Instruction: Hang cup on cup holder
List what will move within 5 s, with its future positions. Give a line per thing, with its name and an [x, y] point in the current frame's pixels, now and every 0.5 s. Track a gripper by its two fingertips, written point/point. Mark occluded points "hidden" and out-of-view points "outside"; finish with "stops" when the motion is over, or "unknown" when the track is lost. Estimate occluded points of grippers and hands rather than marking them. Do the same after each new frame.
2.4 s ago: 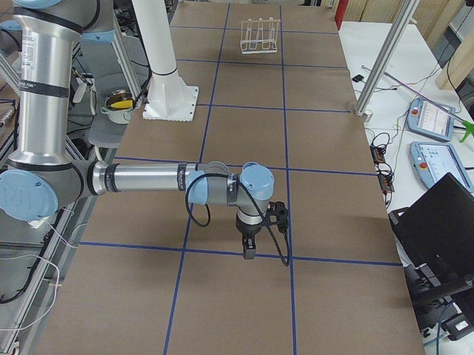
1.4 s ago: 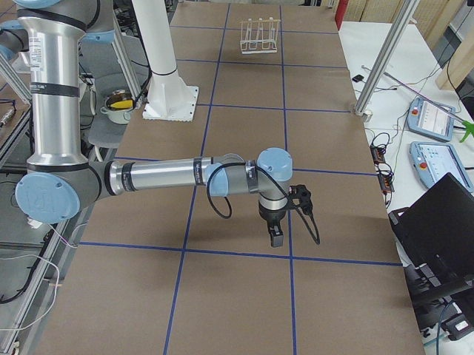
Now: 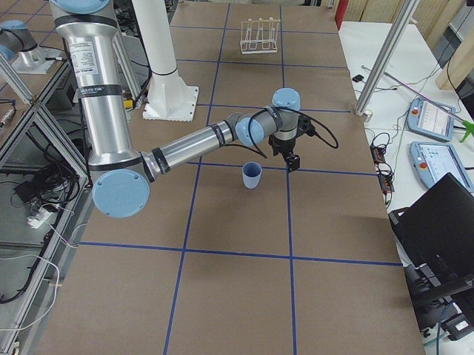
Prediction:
light blue cup: [252, 175] [252, 176] [251, 176] [251, 176] [262, 155] [274, 132] [282, 116] hidden hidden [240, 41] [235, 32]
robot's left gripper: outside outside outside outside outside outside outside [281, 6]/[276, 2] [272, 12]/[268, 3] [258, 14]/outside [250, 16]/outside
robot's right gripper: [273, 157]/[287, 172] [259, 167]/[271, 183] [253, 171]/[264, 185] [256, 178]/[257, 179] [264, 167]/[265, 168] [279, 143]/[280, 144] [284, 111]/[285, 111] [273, 85]/[274, 86] [260, 68]/[261, 69] [243, 51]/[244, 51] [232, 38]/[233, 39]

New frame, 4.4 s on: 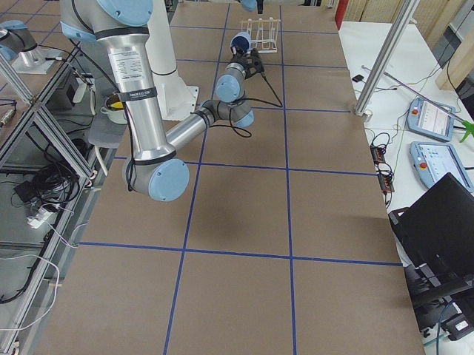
light blue cup: [241, 42] [236, 34] [232, 26] [232, 23] [234, 23] stops
robot's left gripper: [261, 13]/outside [251, 16]/outside [246, 20]/[249, 0] [241, 23]/[243, 4] [238, 24]/[241, 5] [238, 25]/[240, 6] [238, 26]/[241, 8] [239, 24]/[240, 11] stops
robot's right gripper: [246, 53]/[247, 54] [233, 41]/[234, 41] [232, 34]/[233, 35] [235, 34]/[236, 35] [239, 33]/[240, 34] [240, 33]/[241, 34] [239, 33]/[239, 33] [238, 32]/[239, 33] [236, 29]/[242, 40] [235, 39]/[244, 57] [250, 67]/[258, 86]

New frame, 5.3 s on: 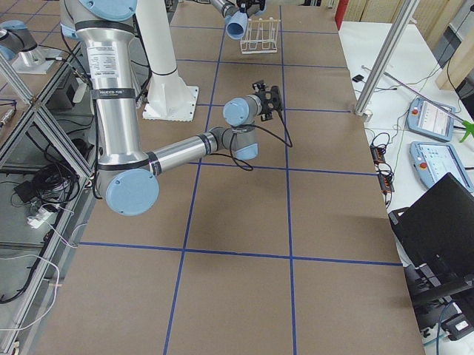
light blue cup: [237, 25] [244, 26] [250, 28] [254, 25] [256, 20] [258, 16] [266, 16] [274, 16] [276, 18] [276, 20] [277, 23]
robot's left gripper: [240, 26]/[241, 13] [247, 29]/[247, 18] [253, 27]/[252, 19] [254, 14]/[252, 12] [259, 7]/[256, 9] [260, 7]/[256, 11] [267, 6]/[263, 12] [275, 7]/[272, 12] [278, 10]/[275, 16] [278, 12]/[275, 18] [279, 15]/[276, 20]
robot's right gripper: [264, 84]/[270, 105] [285, 126]/[288, 148] [292, 163]/[297, 186] [288, 195]/[294, 218] [272, 220]/[280, 243] [265, 229]/[275, 252] stops

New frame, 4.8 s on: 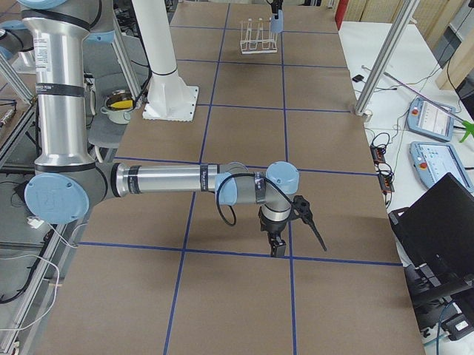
light blue cup: [277, 21] [276, 25] [276, 28] [275, 31] [274, 34] stops
robot's left gripper: [279, 14]/[276, 20] [277, 16]/[274, 22] [277, 21]/[274, 26] [278, 25]/[276, 30] [278, 26]/[276, 32] [280, 21]/[276, 28] [284, 1]/[279, 9] outside outside outside outside
robot's right gripper: [264, 231]/[273, 254] [263, 231]/[273, 254] [263, 231]/[273, 255] [263, 232]/[272, 255] [263, 232]/[272, 256] [263, 233]/[271, 256] [261, 236]/[268, 260] stops

